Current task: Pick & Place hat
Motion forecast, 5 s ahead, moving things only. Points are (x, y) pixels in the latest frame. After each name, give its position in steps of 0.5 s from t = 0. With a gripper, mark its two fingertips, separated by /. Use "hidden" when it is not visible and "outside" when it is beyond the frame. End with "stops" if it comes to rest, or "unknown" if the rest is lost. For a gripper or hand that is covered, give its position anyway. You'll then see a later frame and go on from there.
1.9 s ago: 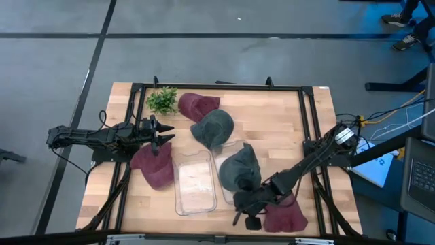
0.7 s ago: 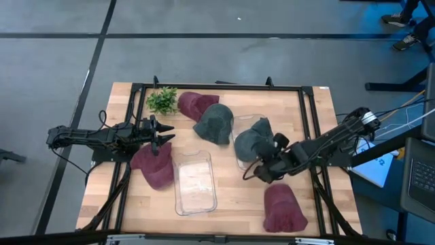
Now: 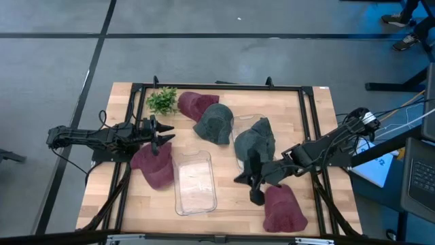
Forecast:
robot's left gripper: (174, 128)/(175, 135) (174, 128)/(175, 135) (174, 128)/(175, 135) (174, 128)/(175, 135) (174, 128)/(175, 135) (174, 128)/(175, 135) (174, 128)/(175, 135) (175, 134)/(174, 137) (175, 137)/(174, 141) (175, 142)/(174, 148) (175, 143)/(174, 149)
robot's right gripper: (235, 181)/(235, 181) (252, 180)/(251, 179) (277, 175)/(276, 174) (279, 166)/(278, 165) (278, 161)/(278, 159) stops

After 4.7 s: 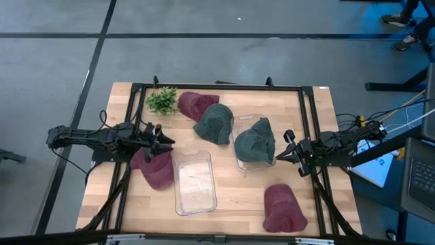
robot's left gripper: (175, 143)/(174, 149) (175, 143)/(173, 150) (173, 133)/(171, 142) (176, 141)/(173, 150) (178, 143)/(174, 152) (179, 152)/(175, 161) (182, 152)/(178, 161) (172, 156)/(168, 165) (158, 150)/(157, 158) (152, 144)/(154, 152) (148, 137)/(152, 147)

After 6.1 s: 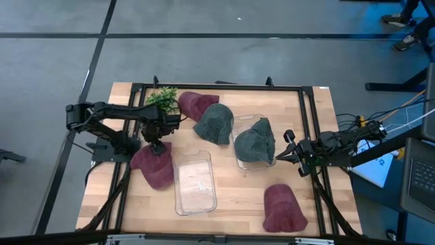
maroon cap: (154, 164) (154, 164) (156, 166) (164, 170) (168, 167) stops
robot's left gripper: (149, 143)/(153, 150) (153, 145)/(154, 148) (158, 149)/(161, 153) (176, 153)/(180, 158) (174, 142)/(174, 149) (175, 144)/(173, 154) (177, 148)/(176, 158) (178, 149)/(177, 157) (177, 154)/(177, 155) (173, 153)/(173, 153) (172, 149)/(172, 149)

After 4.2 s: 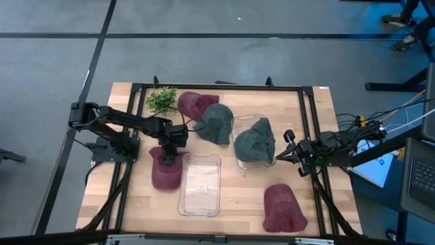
maroon cap: (167, 167) (168, 171) (171, 166) (170, 164) (169, 158) (172, 148) (178, 141) (181, 152) (182, 172) (186, 179) (192, 177)
robot's left gripper: (175, 153)/(175, 153) (172, 152)/(172, 152) (171, 148)/(171, 148) (168, 147)/(169, 147) (166, 149)/(166, 149) (170, 141)/(170, 141) (174, 133)/(174, 133) (177, 142)/(177, 142) (181, 164)/(181, 164) (179, 165)/(180, 165) (189, 169)/(190, 169)

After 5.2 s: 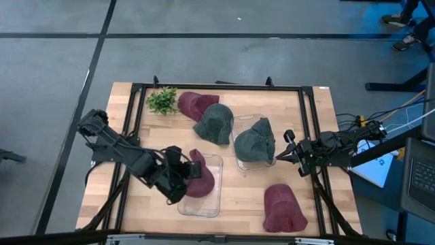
robot's left gripper: (195, 168)/(195, 168) (203, 171)/(203, 171) (202, 177)/(203, 177) (198, 179)/(200, 179) (195, 180)/(202, 182) (196, 165)/(202, 169) (196, 144)/(199, 152) (200, 124)/(200, 133) (200, 121)/(199, 129) (197, 111)/(198, 118) (198, 112)/(195, 118)

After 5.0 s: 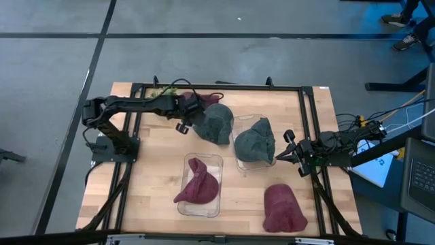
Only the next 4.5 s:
dark green cap: (215, 124) (215, 124) (215, 124) (215, 124) (214, 122) (218, 119) (219, 119) (215, 125) (210, 132) (207, 137)
maroon cap: (198, 107) (198, 107) (198, 107) (198, 107) (195, 103) (193, 104) (193, 113) (183, 131) (170, 151) (162, 163)
robot's left gripper: (198, 112)/(195, 118) (199, 110)/(196, 115) (200, 112)/(197, 117) (198, 112)/(196, 117) (195, 110)/(195, 110) (198, 104)/(198, 104) (199, 111)/(199, 111) (192, 125)/(192, 125) (172, 146)/(172, 146) (156, 168)/(156, 168)

